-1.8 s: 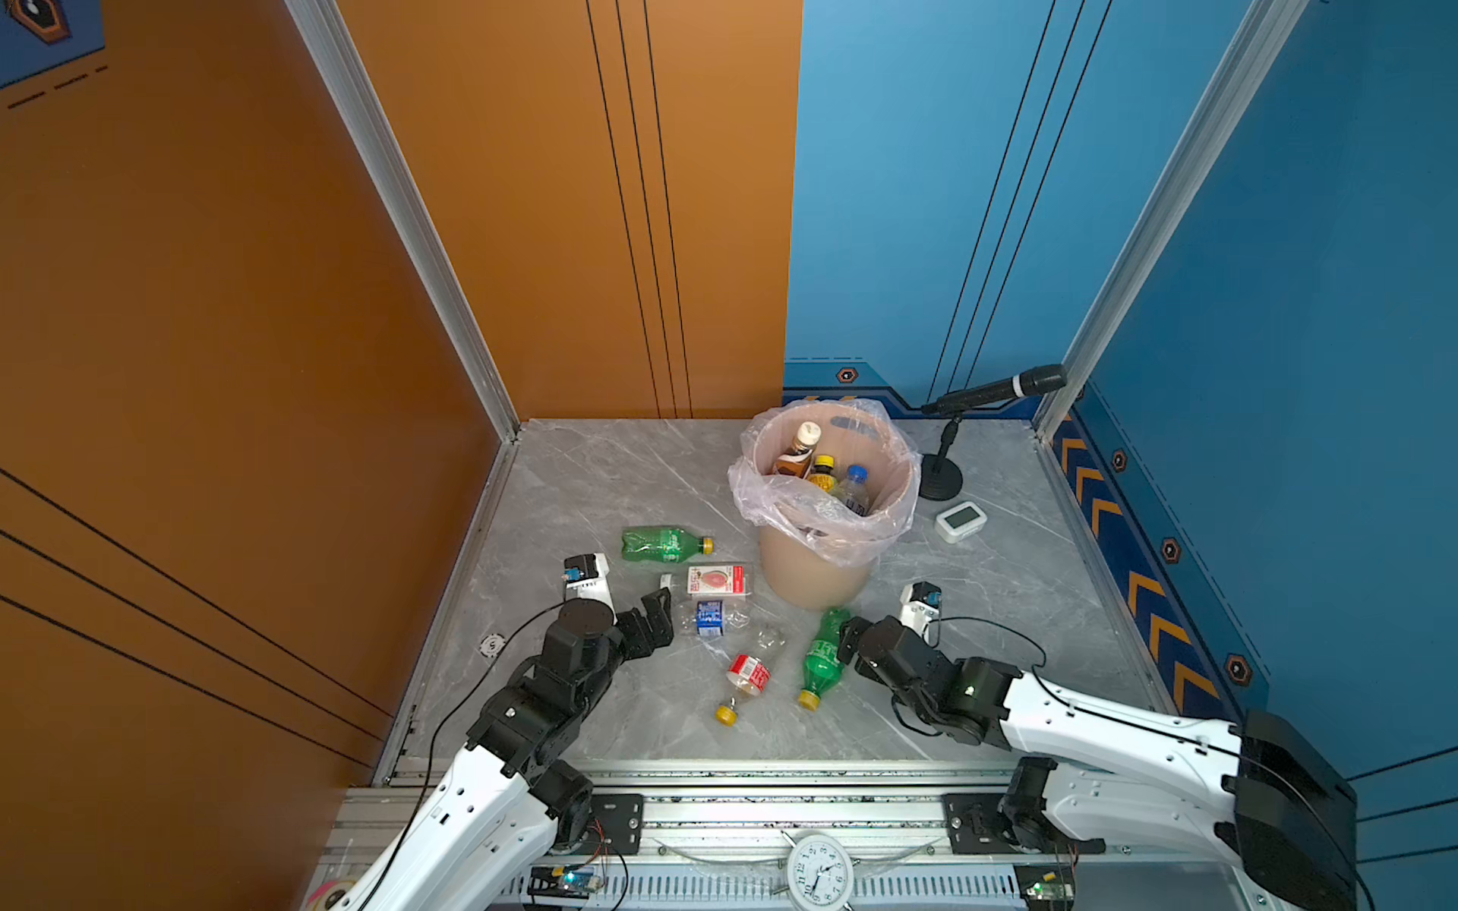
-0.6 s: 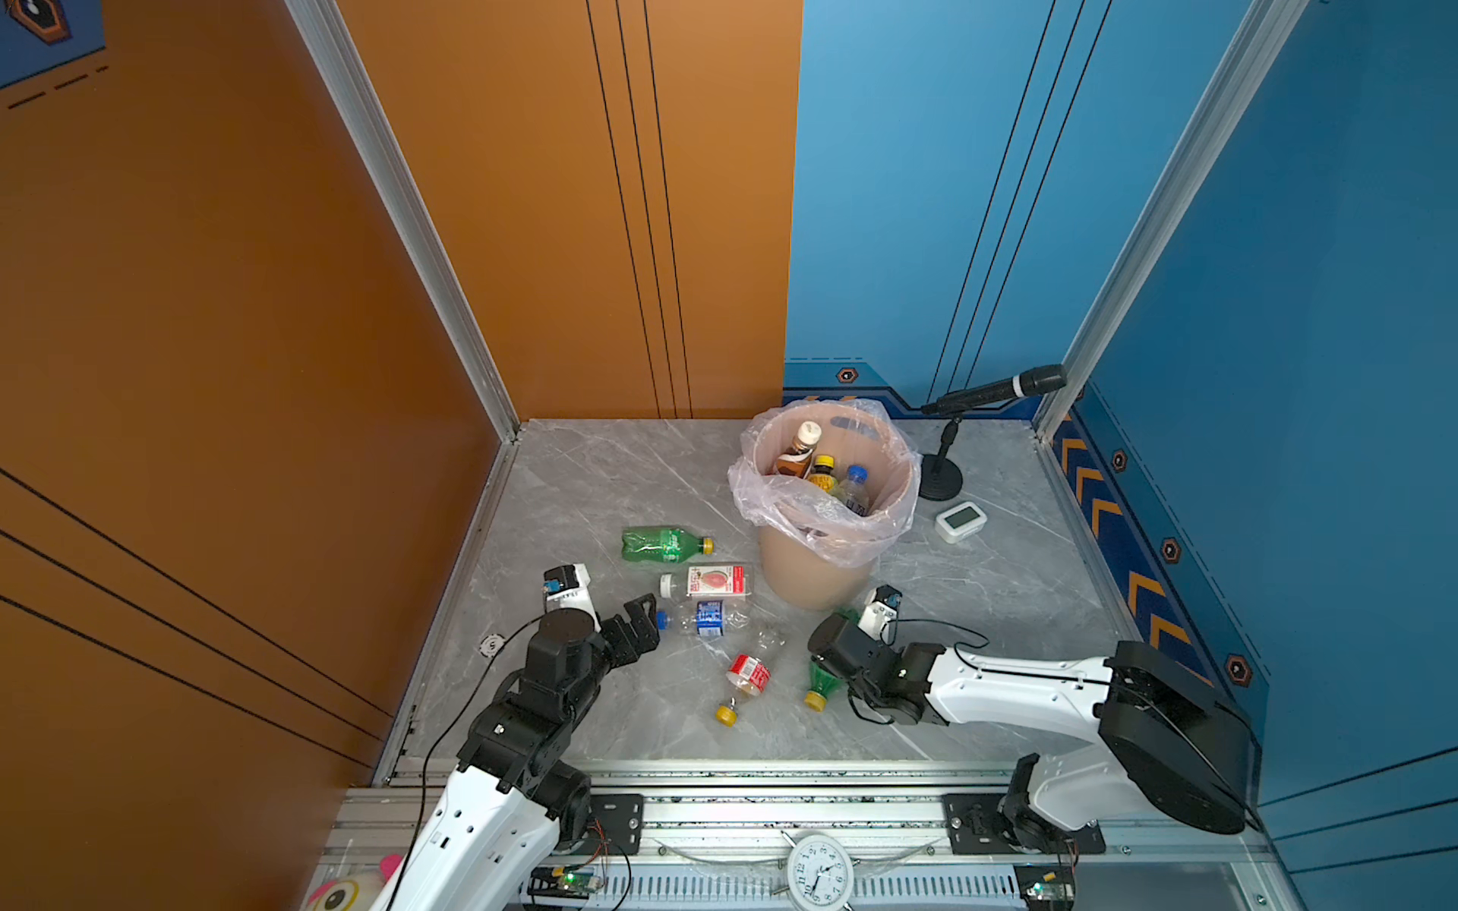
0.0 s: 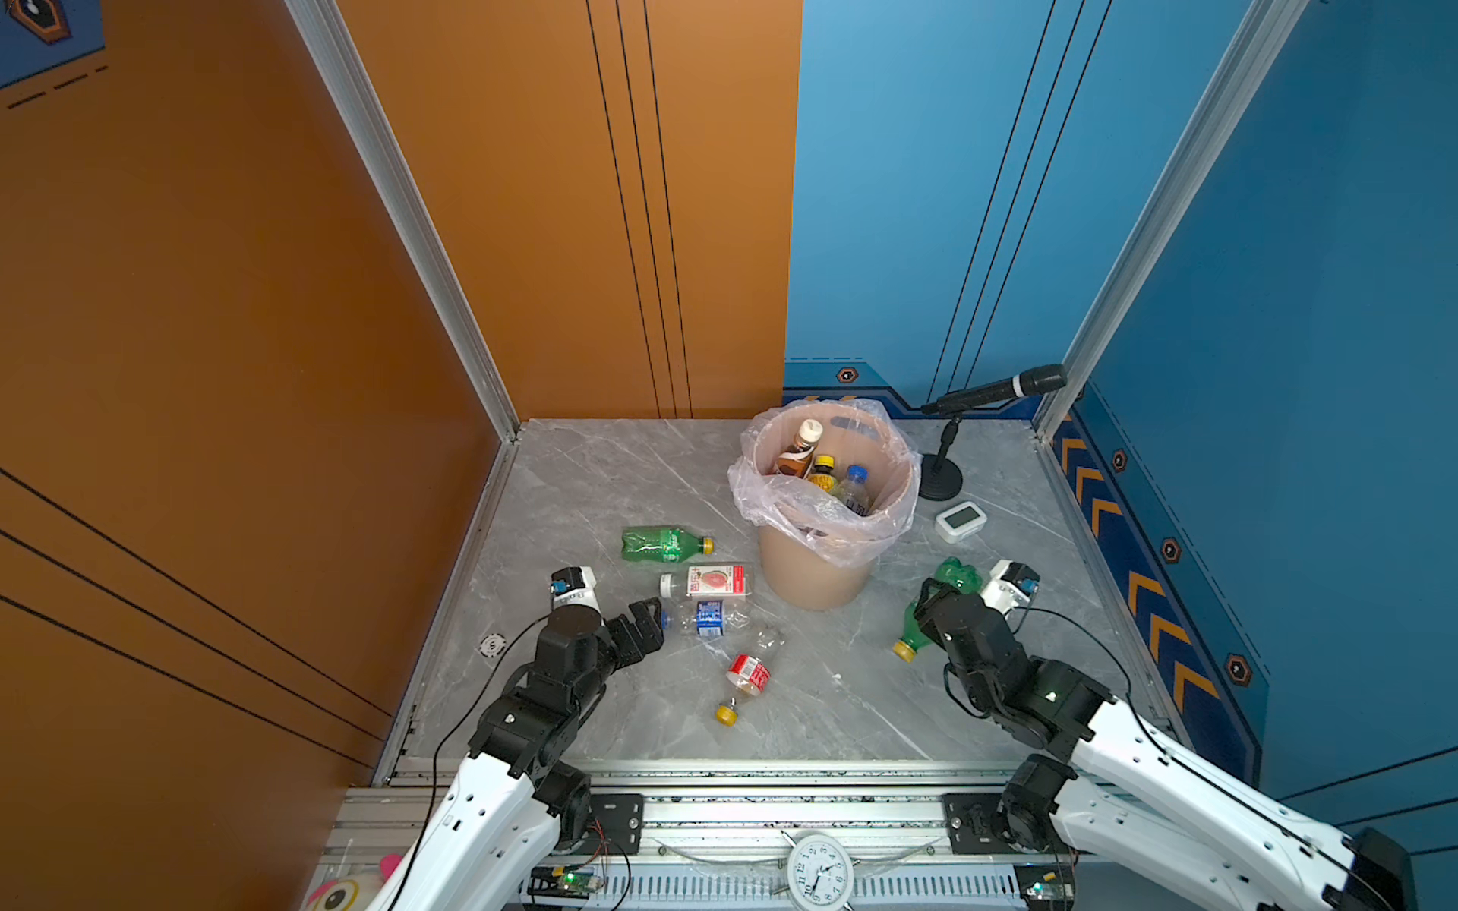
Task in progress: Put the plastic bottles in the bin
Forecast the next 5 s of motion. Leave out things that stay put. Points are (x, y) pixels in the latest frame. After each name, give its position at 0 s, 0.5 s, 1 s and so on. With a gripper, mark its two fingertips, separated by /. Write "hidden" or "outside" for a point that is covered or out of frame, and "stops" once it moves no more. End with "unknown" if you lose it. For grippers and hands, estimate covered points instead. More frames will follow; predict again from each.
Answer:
green bottle with yellow cap: (936, 606) (971, 512) (925, 459) (882, 428) (873, 471) stops
clear red-label bottle with yellow cap: (750, 670) (750, 670) (750, 670) (750, 670) (750, 670) (750, 670) (750, 670) (750, 670) (750, 667) (746, 648) (718, 603)
robot's left gripper: (608, 622)/(658, 603) (604, 626)/(654, 606) (603, 632)/(652, 611) (601, 633)/(650, 612) (609, 634)/(657, 613) (639, 642)/(687, 629) (690, 657)/(744, 664) (719, 657)/(774, 672) (735, 657)/(776, 670) (746, 635)/(777, 645) (703, 591)/(732, 601)
robot's right gripper: (927, 584)/(954, 605) (958, 495)/(993, 512) (885, 394)/(925, 400) (855, 401)/(916, 407) (934, 431)/(1000, 446) (941, 532)/(998, 558) (938, 533)/(994, 559) (947, 530)/(1003, 558) stops

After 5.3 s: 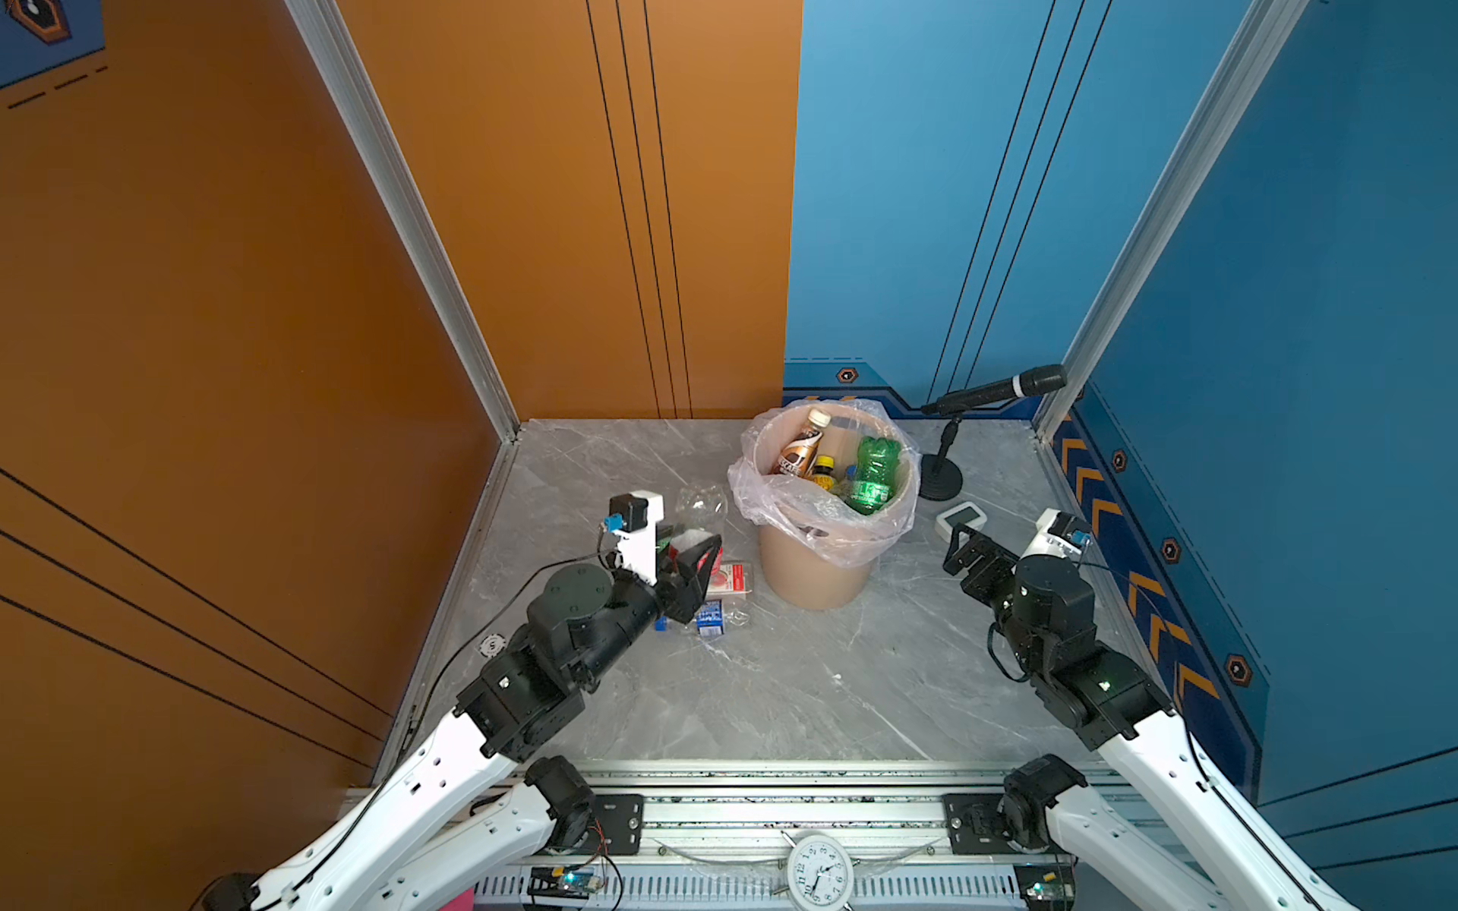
clear red-label bottle with yellow cap: (697, 544) (767, 440) (822, 449) (838, 471) stops
robot's left gripper: (688, 529)/(719, 540) (768, 391)/(801, 405) (779, 388)/(834, 414) (722, 415)/(783, 440) (619, 587)/(677, 584) (640, 604)/(696, 605) (679, 601)/(732, 625) (688, 590)/(734, 625) (689, 589)/(733, 624) (691, 594)/(735, 624) (696, 607)/(737, 634)
robot's right gripper: (958, 527)/(1010, 558) (973, 531)/(1024, 564) (983, 532)/(1035, 567) (982, 533)/(1033, 568) (967, 536)/(1018, 568) (961, 539)/(1012, 570) (943, 545)/(996, 566) stops

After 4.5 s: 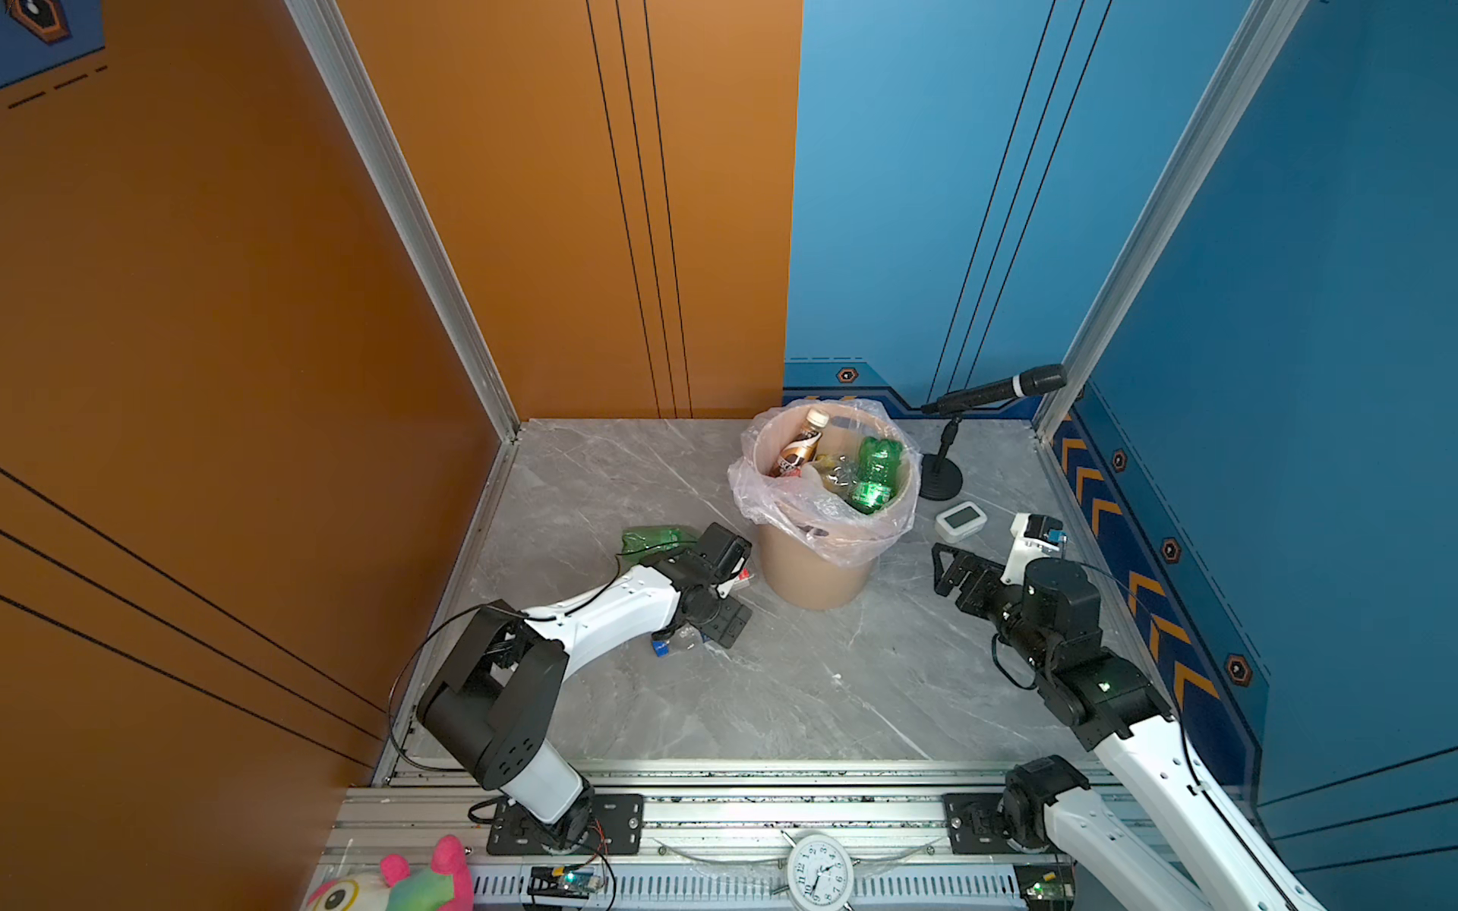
clear blue-label bottle: (699, 626) (705, 633) (711, 626) (711, 581) (751, 457) (785, 393) (799, 418) (794, 434) stops
robot's left gripper: (692, 595)/(736, 625) (697, 608)/(738, 635) (705, 622)/(731, 637) (703, 560)/(731, 569) (712, 420)/(745, 431) (789, 367)/(816, 379) (784, 371)/(840, 397) (655, 440)/(722, 452) (546, 564)/(609, 543) (528, 568)/(584, 538) (542, 561)/(600, 541)
robot's right gripper: (936, 548)/(989, 566) (939, 547)/(991, 566) (944, 545)/(997, 565) (964, 506)/(1017, 532) (967, 509)/(1019, 535) (968, 506)/(1019, 532) (972, 502)/(1023, 529) (942, 497)/(999, 511) (792, 544)/(858, 531) (701, 601)/(769, 608) (688, 577)/(737, 616)

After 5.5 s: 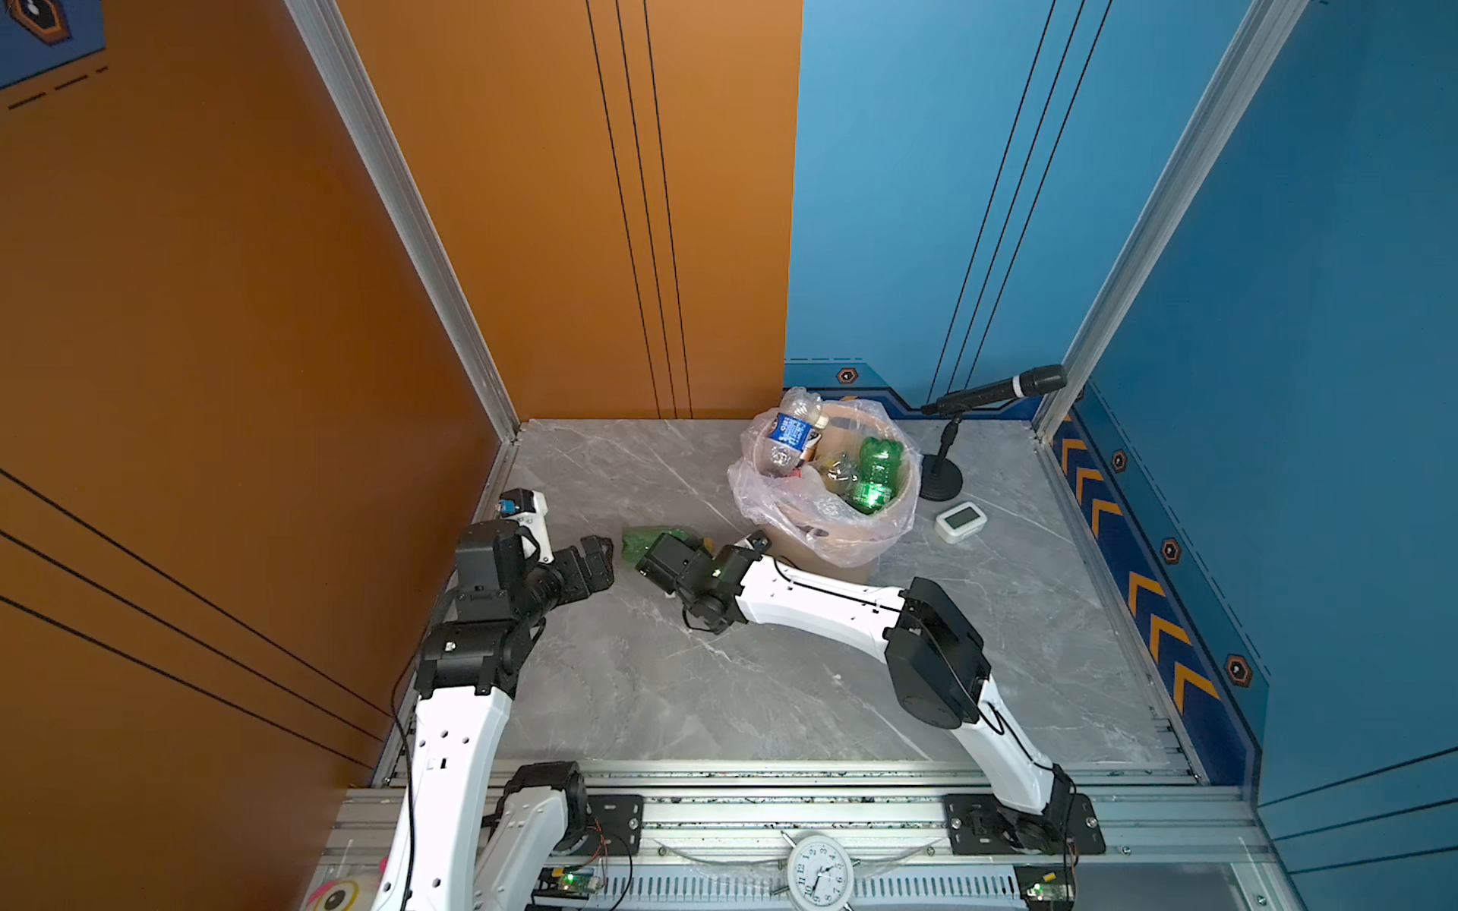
pink-label bottle with white cap: hidden hidden (711, 585) (711, 588) (709, 589) (688, 598) (749, 521) (879, 392) (905, 377) (879, 433) (870, 449)
robot's left gripper: (553, 559)/(611, 543) (555, 559)/(613, 544) (555, 559)/(613, 545) (555, 559)/(613, 544) (553, 560)/(611, 544) (546, 567)/(601, 544) (541, 573)/(589, 540) (548, 588)/(592, 551) (554, 593)/(596, 554) (563, 591)/(604, 551) (587, 587)/(630, 548)
robot's right gripper: (685, 554)/(721, 599) (698, 549)/(730, 594) (705, 553)/(737, 597) (707, 573)/(744, 605) (704, 579)/(737, 604) (675, 598)/(712, 609) (645, 539)/(695, 534) (860, 381)/(913, 384) (892, 366)/(939, 367) (851, 402)/(910, 397) (938, 391)/(1008, 398)

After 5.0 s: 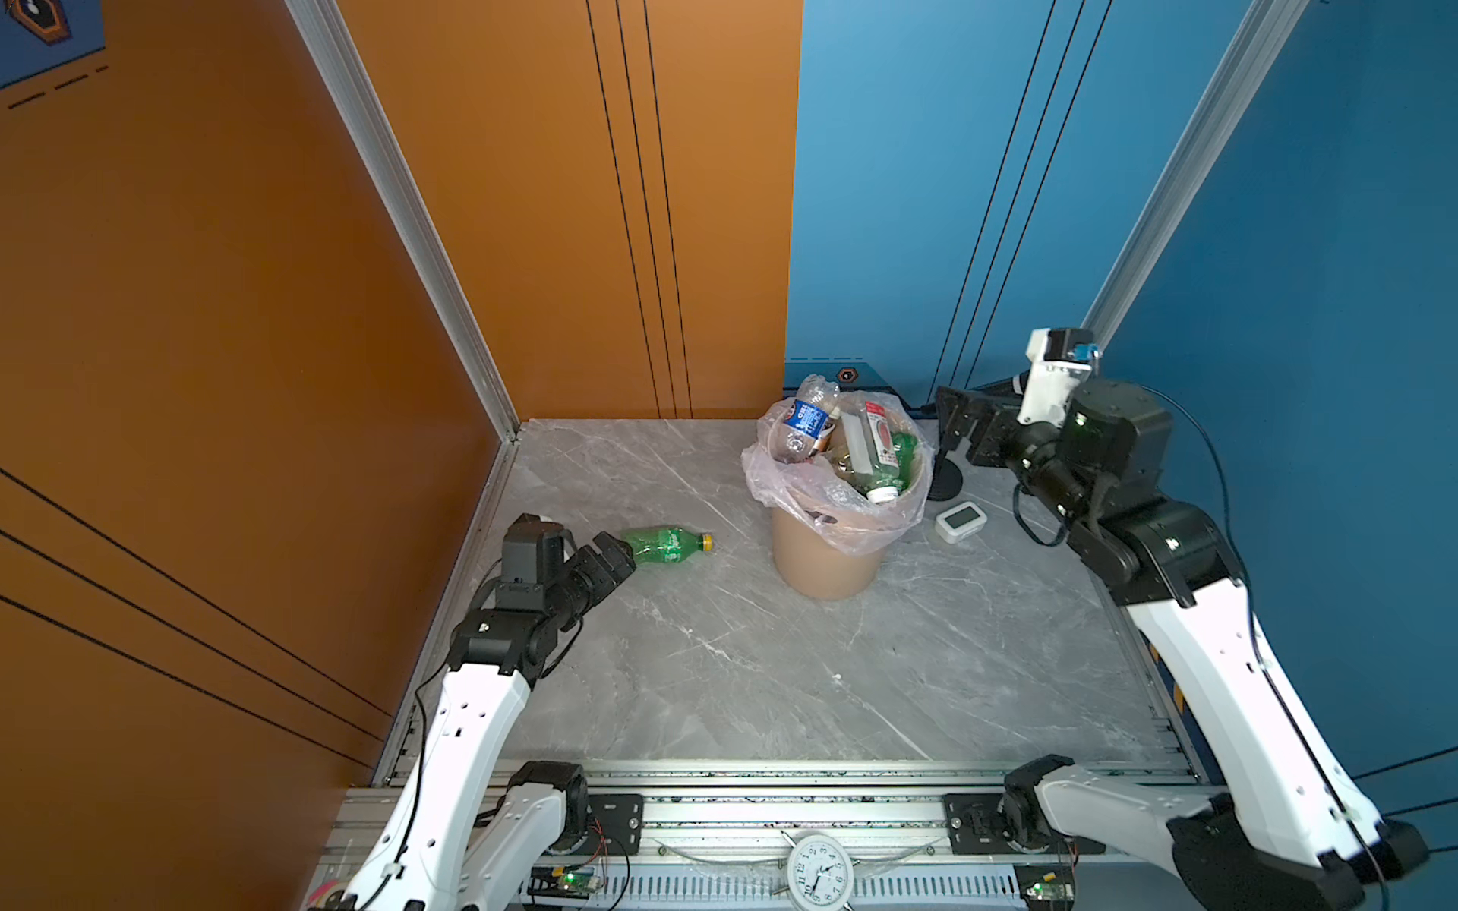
green bottle with yellow cap: (663, 544) (663, 544) (663, 544) (665, 544) (667, 540) (669, 534) (668, 427) (780, 381) (818, 416) (805, 444) (796, 455)
robot's left gripper: (587, 587)/(630, 548) (628, 570)/(667, 529) (641, 561)/(672, 516) (650, 557)/(677, 513) (659, 556)/(681, 518) (667, 545)/(683, 519) (658, 449)/(682, 428) (764, 367)/(801, 364) (802, 402)/(848, 406) (786, 402)/(850, 408) (659, 467)/(730, 484)
robot's right gripper: (938, 391)/(1008, 398) (974, 481)/(1041, 498) (984, 486)/(1050, 504) (989, 489)/(1056, 507) (987, 491)/(1053, 508) (987, 490)/(1052, 509) (990, 489)/(1054, 510) (1000, 491)/(1063, 514) (1007, 493)/(1071, 517) (1008, 496)/(1072, 520) (1007, 537)/(1075, 558)

